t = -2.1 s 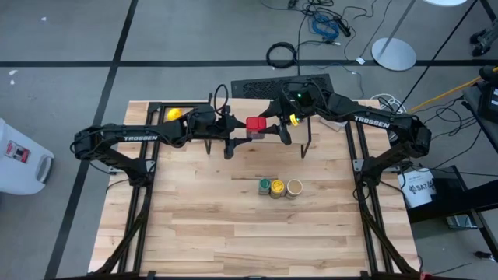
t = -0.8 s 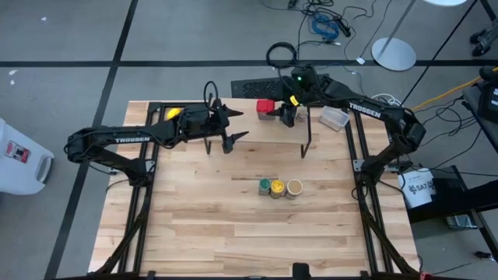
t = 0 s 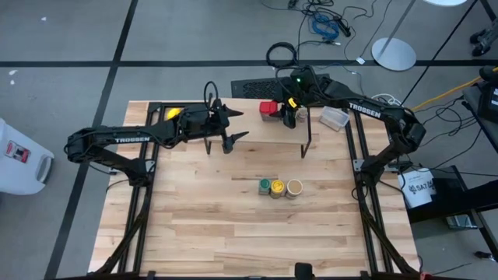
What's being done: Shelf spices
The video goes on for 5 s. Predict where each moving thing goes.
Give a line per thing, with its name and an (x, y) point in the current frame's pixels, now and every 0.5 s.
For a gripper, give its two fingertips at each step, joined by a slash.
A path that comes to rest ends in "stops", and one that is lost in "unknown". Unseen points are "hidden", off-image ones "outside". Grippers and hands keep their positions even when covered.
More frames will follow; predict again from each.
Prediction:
robot's left gripper: (243, 114)/(248, 132) (244, 115)/(248, 133) (244, 115)/(248, 133) (246, 120)/(249, 139) (252, 147)/(250, 167) (254, 165)/(255, 185) (261, 169)/(262, 188) (264, 173)/(264, 192) (259, 169)/(260, 187) (262, 168)/(261, 186) (267, 175)/(263, 193)
robot's right gripper: (270, 114)/(270, 105) (270, 115)/(271, 105) (271, 114)/(272, 103) (280, 114)/(281, 102) (295, 156)/(294, 144) (288, 182)/(286, 170) stops

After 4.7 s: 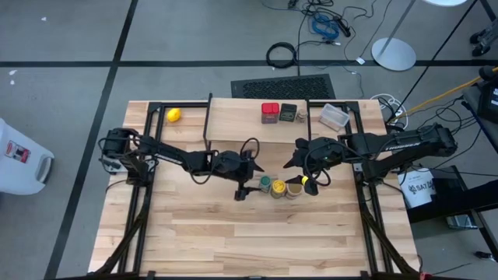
green-lidded spice jar: (265, 185) (265, 185) (264, 183) (259, 171) (250, 137) (250, 109) stops
robot's left gripper: (264, 171)/(262, 189) (268, 175)/(265, 192) (270, 178)/(268, 191) (267, 173)/(265, 184) (250, 124)/(253, 137) (253, 100)/(255, 112) (256, 105)/(258, 116) (255, 104)/(256, 116) (256, 98)/(257, 111) (248, 93)/(251, 106) (239, 116)/(240, 126)

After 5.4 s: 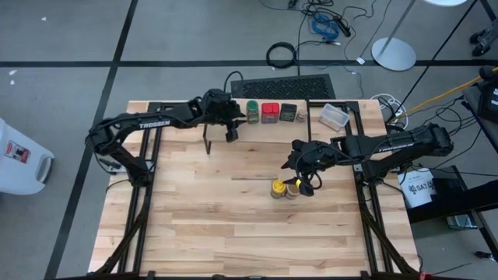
tan-lidded spice jar: (293, 189) (293, 189) (293, 189) (293, 189) (293, 189) hidden hidden hidden (279, 180) (274, 177) (268, 173)
robot's left gripper: (245, 116)/(246, 121) (247, 113)/(248, 117) (247, 110)/(248, 114) (238, 129)/(238, 134) (240, 160)/(239, 164) (240, 169)/(239, 174) (240, 169)/(239, 174) (254, 168)/(253, 181) (272, 174)/(271, 194) (274, 165)/(275, 185) (275, 165)/(275, 181)
robot's right gripper: (283, 182)/(282, 169) (283, 182)/(281, 168) (282, 182)/(281, 169) (298, 192)/(300, 180) (297, 197)/(300, 179) (289, 198)/(294, 179) (290, 197)/(294, 181) (295, 194)/(298, 181) (284, 186)/(286, 171) (275, 182)/(276, 167) (272, 180)/(273, 164)

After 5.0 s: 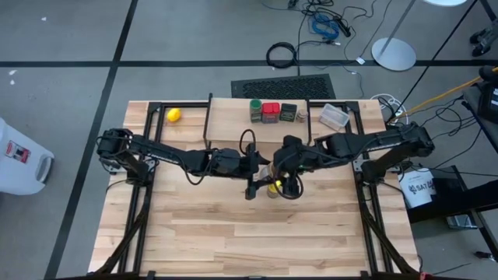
tan-lidded spice jar: (268, 173) (256, 149) (244, 125) (237, 100) (237, 106) (235, 108) (233, 108) (230, 107) (228, 110) (226, 111) (223, 111)
robot's left gripper: (275, 165)/(275, 181) (271, 156)/(272, 173) (245, 118)/(250, 135) (237, 96)/(242, 109) (238, 101)/(241, 113) (237, 104)/(240, 117) (234, 102)/(237, 114) (231, 103)/(233, 115) (228, 107)/(230, 119) (227, 106)/(230, 120) (222, 98)/(225, 115)
robot's right gripper: (272, 180)/(273, 164) (274, 173)/(274, 154) (286, 170)/(288, 150) (282, 182)/(283, 163) stops

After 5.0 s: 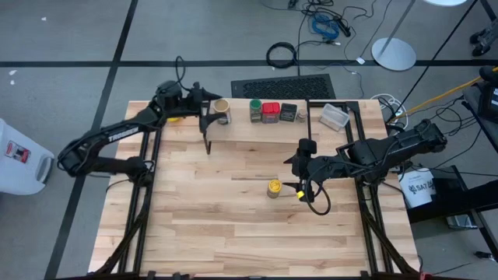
robot's left gripper: (222, 98)/(225, 115) (212, 97)/(216, 115) (233, 140)/(231, 160) (260, 164)/(257, 184) (272, 173)/(268, 192) (273, 174)/(269, 193) (276, 178)/(271, 196) stops
robot's right gripper: (284, 183)/(284, 164) (284, 183)/(285, 164) (284, 202)/(288, 185) (282, 203)/(286, 189) (284, 194)/(287, 187) (280, 193)/(281, 191) stops

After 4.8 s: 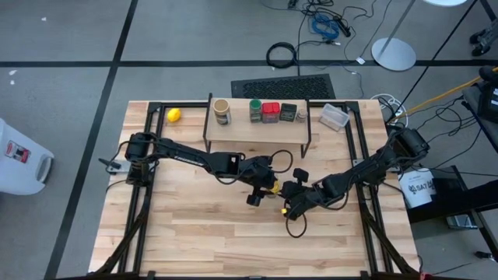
yellow-lidded spice jar: (272, 188) (268, 181) (259, 155) (251, 130) (243, 110) (239, 107) (240, 109) stops
robot's left gripper: (277, 181)/(273, 193) (273, 176)/(269, 189) (263, 144)/(261, 158) (252, 115)/(252, 130) (242, 96)/(245, 109) (239, 94)/(242, 107) (240, 98)/(243, 111) (241, 99)/(243, 111) (242, 100)/(244, 112) (240, 93)/(243, 110) (222, 83)/(228, 102)

